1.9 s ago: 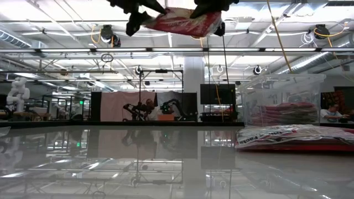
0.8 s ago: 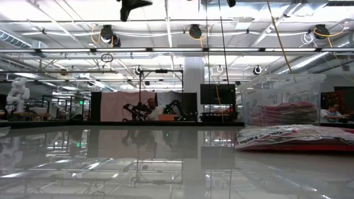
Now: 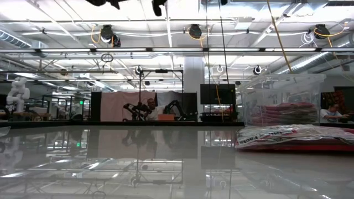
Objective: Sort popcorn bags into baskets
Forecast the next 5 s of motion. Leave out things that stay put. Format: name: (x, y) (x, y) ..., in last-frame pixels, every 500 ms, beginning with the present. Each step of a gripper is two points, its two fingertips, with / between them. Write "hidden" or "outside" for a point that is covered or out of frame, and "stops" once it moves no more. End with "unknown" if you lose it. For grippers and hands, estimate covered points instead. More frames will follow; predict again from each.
red popcorn bag: hidden hidden hidden hidden hidden hidden hidden hidden (283, 63) (291, 85) (295, 92)
robot's left gripper: outside outside outside outside outside outside (193, 5)/outside (187, 25)/(191, 7) (187, 24)/(190, 10) (189, 18)/(192, 4) (189, 17)/(191, 2)
robot's right gripper: outside outside outside outside outside outside (233, 2)/(234, 3) (262, 28)/(263, 29) (284, 56)/(285, 56) (290, 75)/(290, 75) (292, 76)/(299, 77)

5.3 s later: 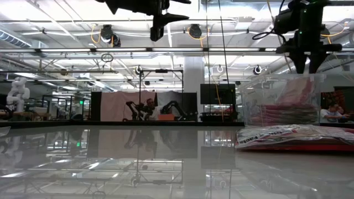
red popcorn bag: (295, 93) (291, 98) (288, 103) stops
red popcorn bag: (2, 132) (2, 132) (2, 132) (2, 132) (2, 132) (2, 132) (2, 130) (21, 128) (65, 106) (114, 67) (158, 27)
robot's left gripper: (188, 17)/(190, 3) (186, 21)/(188, 7) (182, 30)/(185, 17) (92, 76)/(97, 69) outside outside outside outside (4, 108)/(4, 108) (85, 73)/(85, 73) (125, 39)/(125, 39)
robot's right gripper: (299, 75)/(308, 75) (305, 72)/(315, 71) (293, 68)/(300, 69) (260, 23)/(264, 29) (257, 9)/(259, 16) (259, 4)/(260, 12) outside/(252, 0) outside outside outside outside

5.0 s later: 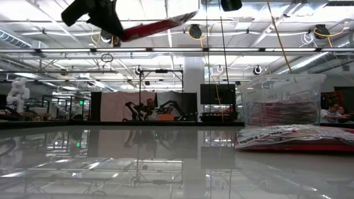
red popcorn bag: (158, 27) (174, 15) (181, 19) (180, 20) (188, 22) (212, 29) (254, 49) (272, 63) (276, 71) (281, 80) (284, 87)
robot's left gripper: (125, 39)/(125, 39) (142, 27)/(142, 27) (147, 30)/(147, 30) (148, 32)/(148, 32) (148, 30)/(149, 32) (142, 42)/(148, 41) (139, 54)/(145, 54) (137, 59)/(142, 59) stops
robot's right gripper: outside outside/(196, 14) (187, 1)/(195, 18) (181, 15)/(183, 18) (186, 18)/(186, 19) (215, 24)/(216, 25) (252, 44)/(253, 45) (271, 58)/(272, 58) (273, 70)/(274, 70) (279, 76)/(280, 76) (283, 79)/(284, 79)

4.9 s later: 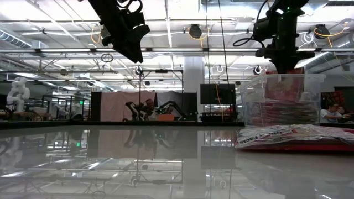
red popcorn bag: (284, 86) (282, 92) (280, 97) (279, 99) (279, 99) (279, 99) (283, 99) (286, 99) stops
robot's left gripper: (137, 62)/(142, 62) (138, 62)/(143, 62) (139, 63)/(144, 62) (141, 62)/(146, 61) (143, 61)/(148, 59) (142, 62)/(146, 60) (141, 62)/(146, 60) (141, 62)/(146, 60) (144, 61)/(149, 57) (174, 16)/outside (180, 26)/outside
robot's right gripper: (282, 79)/(283, 79) (282, 79)/(288, 79) (285, 78)/(290, 77) (270, 80)/(276, 81) (274, 94)/(276, 94) (274, 92)/(275, 92) (276, 98)/(276, 98) (289, 93)/(289, 93) (278, 60)/(279, 60) (280, 30)/(280, 30) (297, 23)/(297, 23)

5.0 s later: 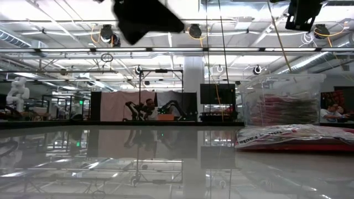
red popcorn bag: (299, 138) (299, 138) (299, 138) (300, 139) (298, 140) (284, 137) (269, 123) (239, 91) (216, 72) (202, 53) (199, 27)
robot's left gripper: (180, 26)/outside (246, 87)/(259, 69) (234, 116)/(243, 115) (271, 132)/(295, 145) (255, 145)/(261, 154) (243, 154)/(243, 155) (240, 117)/(240, 117) (219, 56)/(219, 56) (206, 39)/(206, 39) (200, 7)/(200, 7) outside
robot's right gripper: (297, 23)/(297, 23) (301, 21)/(301, 22) (264, 21)/(264, 22) (265, 17)/(265, 17) (267, 16)/(267, 16) (267, 16)/(267, 17) (264, 10)/(264, 10) (256, 11)/(256, 12) (238, 18)/(238, 18) (232, 4)/(234, 17) outside

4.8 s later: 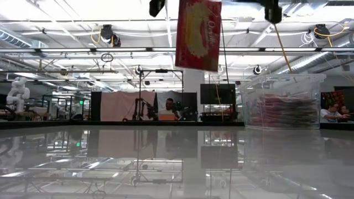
red popcorn bag: (199, 34) (200, 18) (190, 34) (194, 33) (196, 30) (199, 27) (203, 8) hidden hidden hidden hidden
robot's left gripper: outside outside (186, 1)/(186, 1) outside outside (184, 4)/outside (154, 14)/(161, 2) (167, 0)/outside outside outside outside
robot's right gripper: outside/(237, 1) outside outside outside/(198, 8) (209, 23)/(206, 28) (210, 19)/(210, 20) (222, 4)/(222, 5) outside outside outside outside

